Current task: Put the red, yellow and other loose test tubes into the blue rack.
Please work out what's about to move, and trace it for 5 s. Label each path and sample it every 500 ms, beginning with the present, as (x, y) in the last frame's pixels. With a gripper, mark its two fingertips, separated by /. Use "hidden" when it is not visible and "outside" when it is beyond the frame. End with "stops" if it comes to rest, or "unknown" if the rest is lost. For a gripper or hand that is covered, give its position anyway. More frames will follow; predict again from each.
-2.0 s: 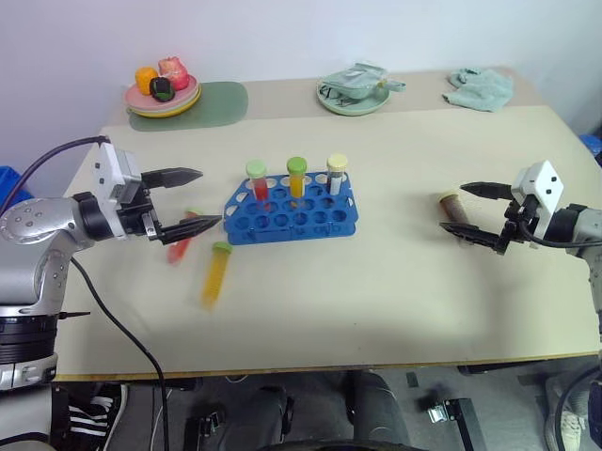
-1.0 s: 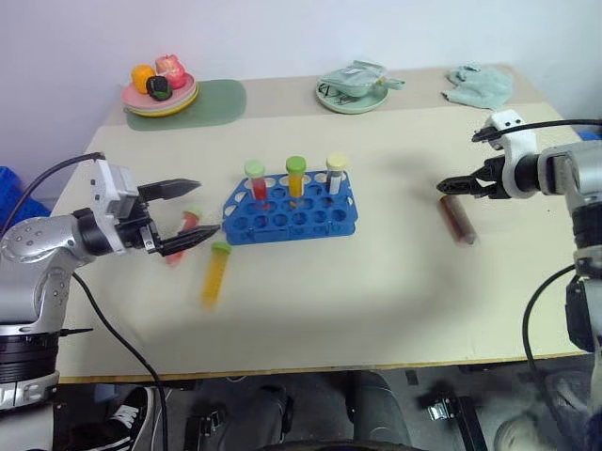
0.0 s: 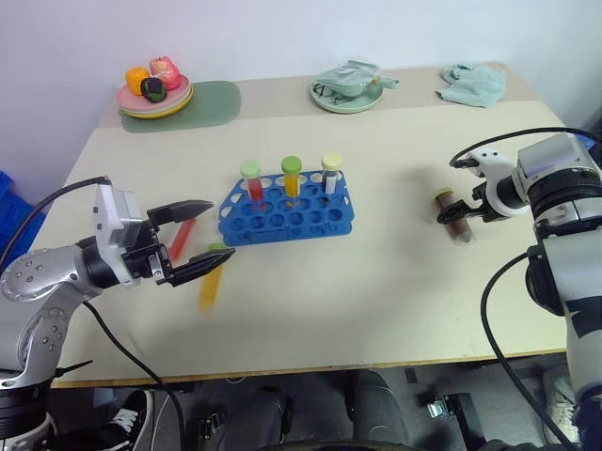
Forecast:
brown test tube with cream cap: (453, 217) (453, 214) (433, 192) (380, 167) (325, 169) (328, 184) (324, 190) (327, 190) (331, 192) (328, 207) (331, 205)
left gripper: (214, 204)/(236, 250) (212, 202)/(235, 247) (207, 189)/(229, 234) (203, 187)/(225, 231) (198, 187)/(217, 228) (198, 190)/(219, 232) (201, 179)/(225, 221) (202, 178)/(225, 220) (199, 179)/(223, 221) (198, 179)/(221, 222) (189, 187)/(214, 227)
right gripper: (468, 210)/(438, 219) (454, 202)/(445, 221) (435, 193)/(425, 201) (382, 170)/(370, 184) (331, 168)/(312, 180) (335, 181)/(315, 193) (331, 187)/(312, 197) (333, 188)/(314, 197) (337, 190)/(317, 199) (343, 185)/(309, 210) (373, 178)/(347, 213)

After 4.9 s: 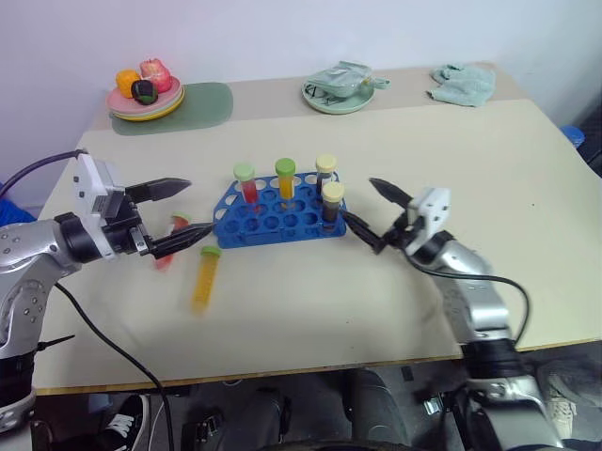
yellow test tube with green cap: (205, 279) (205, 279) (209, 277) (209, 278) (214, 277) (212, 277) (212, 277) (213, 248) (227, 199) (261, 178) (295, 190)
left gripper: (192, 182)/(214, 225) (176, 208)/(212, 235) (172, 235)/(209, 250) (178, 249)/(211, 259) (192, 248)/(218, 258) (201, 254)/(228, 265) (210, 261)/(226, 268) (214, 235)/(227, 241) (222, 186)/(241, 194) (254, 164)/(276, 175) (291, 176)/(309, 190)
right gripper: (369, 179)/(339, 210) (389, 177)/(379, 225) (376, 193)/(375, 243) (366, 201)/(368, 252) (359, 204)/(360, 254) (357, 202)/(357, 252) (357, 200)/(356, 250) (359, 196)/(356, 245) (366, 188)/(359, 235) (385, 184)/(373, 230) (404, 184)/(389, 228)

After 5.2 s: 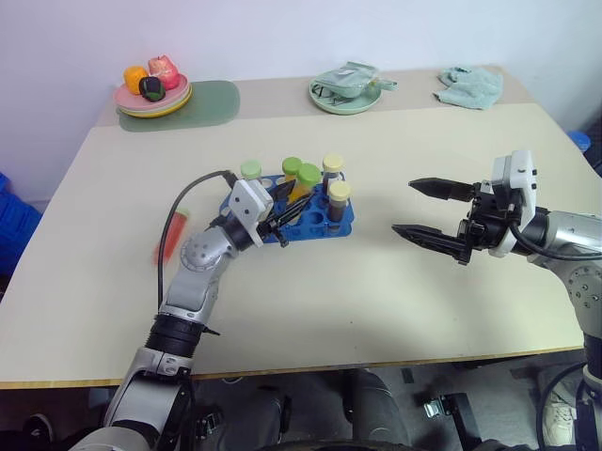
yellow test tube with green cap: (300, 193) (305, 195) (303, 201) (298, 210) (297, 210) (287, 210) (287, 210) (289, 210) stops
red test tube with pale green cap: (170, 237) (171, 236) (173, 236) (173, 236) (172, 236) (160, 242) (160, 242) (159, 231) (172, 184) (229, 176) (248, 195)
left gripper: (297, 179)/(315, 193) (302, 183)/(320, 195) (294, 177)/(317, 196) (234, 170)/(268, 196) (123, 178)/(164, 189) (149, 207)/(175, 223) (161, 220)/(179, 234) (163, 217)/(172, 222) (178, 175)/(186, 181) (223, 163)/(245, 172) (240, 184)/(262, 192)
right gripper: (408, 183)/(391, 226) (412, 180)/(394, 223) (415, 176)/(395, 219) (409, 171)/(390, 215) (394, 169)/(378, 213) (392, 168)/(376, 213) (393, 169)/(376, 213) (393, 167)/(375, 210) (395, 165)/(377, 208) (402, 159)/(383, 202) (411, 162)/(392, 205)

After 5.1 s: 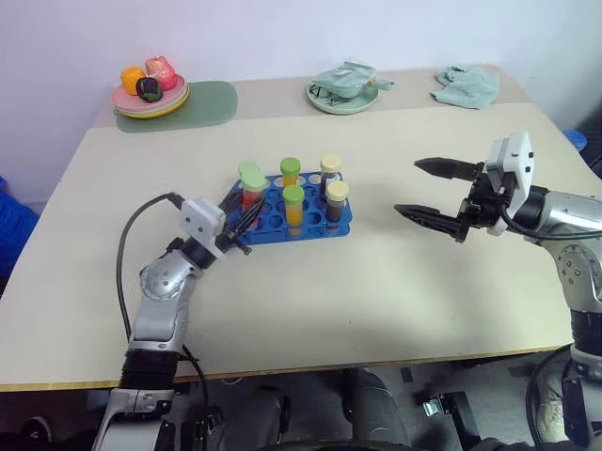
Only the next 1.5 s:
red test tube with pale green cap: (252, 199) (255, 203) (248, 210) (245, 210)
left gripper: (244, 188)/(265, 196) (243, 187)/(269, 198) (216, 181)/(252, 209) (184, 199)/(206, 241)
right gripper: (413, 163)/(394, 206) (415, 163)/(395, 206) (416, 171)/(397, 215) (418, 207)/(410, 253)

